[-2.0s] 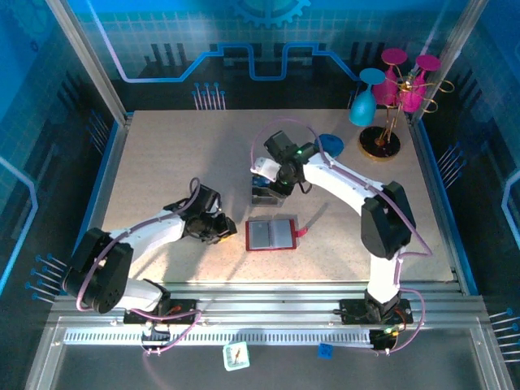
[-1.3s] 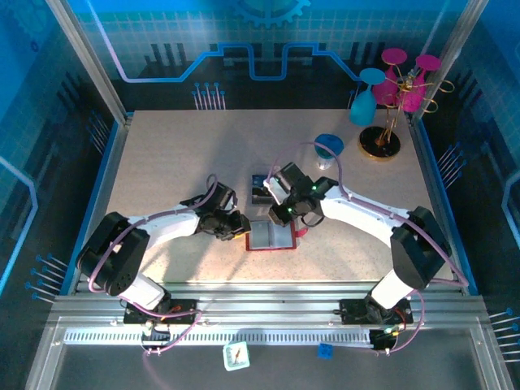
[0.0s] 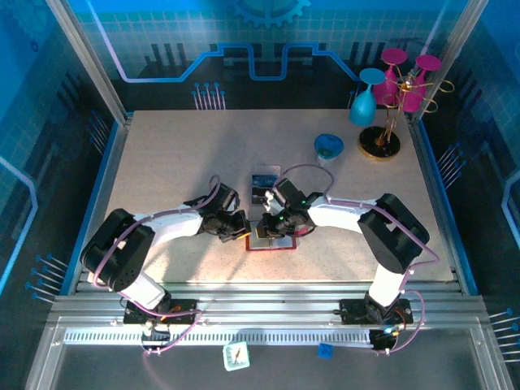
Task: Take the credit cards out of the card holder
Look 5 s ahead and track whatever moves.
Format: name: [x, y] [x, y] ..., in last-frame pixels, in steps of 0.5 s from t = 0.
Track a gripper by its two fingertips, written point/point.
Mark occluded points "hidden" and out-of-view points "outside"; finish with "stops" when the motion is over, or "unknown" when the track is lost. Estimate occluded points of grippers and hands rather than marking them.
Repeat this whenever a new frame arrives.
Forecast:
robot's right gripper: [259, 236]/[262, 236] [259, 237]/[262, 237] [260, 238]/[266, 238] [262, 236]/[269, 236] [265, 236]/[272, 238] [263, 234]/[269, 236] [257, 233]/[263, 234] [260, 234]/[266, 235] [265, 232]/[272, 233] stops

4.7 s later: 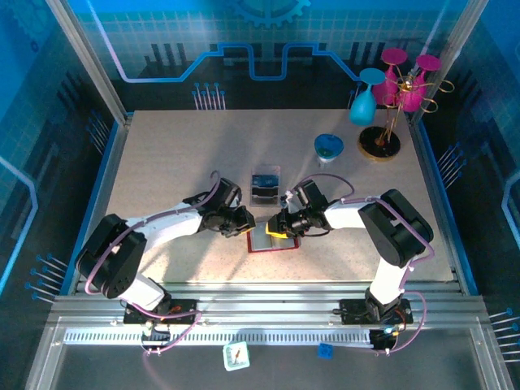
robot's left gripper: [250, 228]/[253, 227] [251, 229]/[251, 229] [249, 236]/[249, 236] [249, 236]/[249, 236] [249, 236]/[249, 236] [249, 236]/[249, 236] [249, 224]/[253, 222] [252, 231]/[256, 229] [258, 233]/[261, 231] [261, 231]/[265, 228] [274, 225]/[282, 221]
robot's right gripper: [267, 231]/[272, 234] [266, 226]/[271, 228] [258, 228]/[264, 230] [258, 231]/[264, 232] [260, 233]/[266, 235] [263, 232]/[268, 234] [264, 231]/[268, 234] [264, 231]/[268, 234] [264, 231]/[268, 233] [273, 217]/[278, 219] [290, 212]/[294, 215]

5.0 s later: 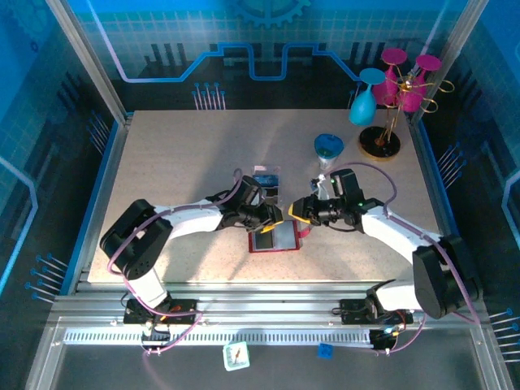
robot's left gripper: [274, 226]/[282, 221] [279, 230]/[291, 224] [280, 231]/[293, 224] [277, 230]/[290, 224] [258, 234]/[270, 227] [258, 233]/[262, 231] [259, 234]/[259, 234] [258, 235]/[258, 235] stops
robot's right gripper: [290, 212]/[294, 215] [296, 212]/[302, 215] [298, 214]/[304, 217] [297, 216]/[303, 220] [284, 226]/[290, 229] [275, 231]/[280, 234] [269, 230]/[274, 233] [269, 232]/[274, 234] [271, 233]/[277, 234] stops

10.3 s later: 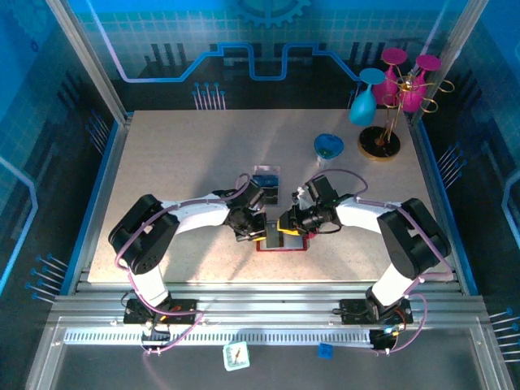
black credit card: [274, 235] [275, 235] [275, 235] [275, 235] [275, 235] [275, 235] [276, 234] [282, 233] [290, 232] stops
robot's right gripper: [279, 228]/[284, 230] [278, 232]/[284, 234] [278, 232]/[284, 234] [280, 232]/[286, 235] [279, 233]/[284, 235] [280, 233]/[283, 235] [282, 233]/[283, 234] [290, 233]/[290, 233] [299, 229]/[299, 229] [295, 228]/[296, 228] [292, 230]/[293, 230]

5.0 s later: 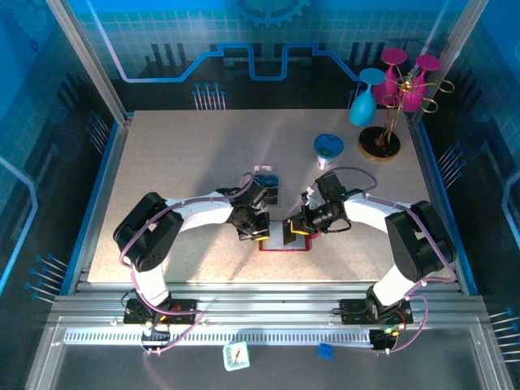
black credit card: [290, 230] [291, 230] [292, 228] [297, 214] [297, 197] [286, 184] [272, 185] [268, 189] stops
red card holder: [284, 235] [288, 234] [288, 234] [288, 234] [286, 234] [277, 233] [269, 232] stops
robot's left gripper: [265, 237]/[265, 237] [269, 238]/[269, 238] [269, 238]/[269, 238] [273, 234]/[273, 234] [267, 242]/[267, 242] [253, 241]/[253, 241] [239, 234]/[242, 233] [225, 233]/[230, 231] stops
robot's right gripper: [292, 230]/[293, 230] [292, 230]/[293, 231] [295, 228]/[296, 228] [300, 215]/[301, 215] [299, 197]/[300, 197] [289, 185]/[290, 184] [275, 184]/[275, 184] [270, 188]/[270, 188] [269, 194]/[269, 191] [271, 181]/[272, 174] [269, 195]/[271, 184]

